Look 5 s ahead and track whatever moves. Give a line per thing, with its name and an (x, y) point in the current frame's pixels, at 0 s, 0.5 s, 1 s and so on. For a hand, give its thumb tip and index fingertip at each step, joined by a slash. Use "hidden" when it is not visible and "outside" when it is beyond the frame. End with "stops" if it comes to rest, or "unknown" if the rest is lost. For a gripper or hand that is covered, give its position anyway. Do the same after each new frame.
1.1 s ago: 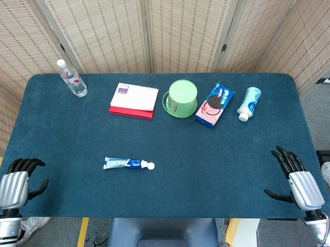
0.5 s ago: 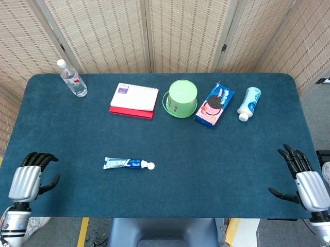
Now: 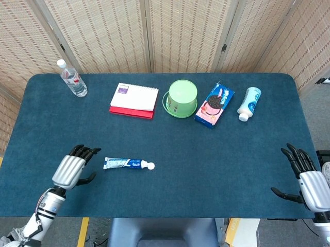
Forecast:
blue and white toothpaste tube: (128, 164) (128, 164) (128, 164) (128, 164) (128, 162) (132, 161) (144, 163) (154, 168) (153, 170) (147, 171) (144, 166)
left robot hand: (95, 173)/(101, 149) (117, 175)/(127, 149) (121, 172)/(127, 154) (123, 169)/(126, 157) (124, 167)/(125, 156) (126, 165)/(128, 156) (137, 167)/(140, 158) (147, 172)/(149, 162) (147, 174)/(149, 164) (143, 176)/(145, 165) (140, 171)/(141, 161)
right robot hand: (271, 188)/(281, 149) (272, 189)/(283, 149) (273, 189)/(284, 150) (273, 189)/(284, 150) (273, 189)/(284, 150) (254, 183)/(258, 144) (221, 176)/(214, 138) (194, 173)/(183, 135) (181, 174)/(166, 136) (174, 174)/(161, 136) (170, 183)/(163, 138)

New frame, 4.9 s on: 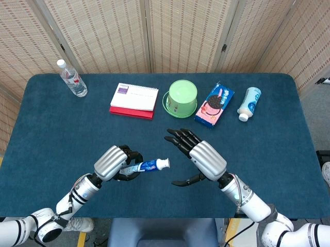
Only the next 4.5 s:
blue and white toothpaste tube: (144, 167) (146, 165) (148, 161) (150, 160) (148, 158) (148, 159) (146, 161) (138, 167) (132, 165) (132, 165)
left robot hand: (139, 172)/(141, 162) (143, 170)/(144, 160) (145, 167)/(146, 156) (146, 165)/(147, 154) (147, 164)/(148, 154) (144, 164)/(146, 154) (141, 167)/(143, 156) (133, 172)/(138, 158) (122, 169)/(131, 142) (101, 159)/(104, 133)
right robot hand: (172, 183)/(164, 137) (164, 185)/(157, 140) (158, 183)/(152, 139) (153, 183)/(147, 138) (151, 182)/(144, 137) (151, 185)/(144, 142) (164, 180)/(159, 135) (185, 171)/(184, 125) (197, 168)/(198, 124) (220, 169)/(223, 128)

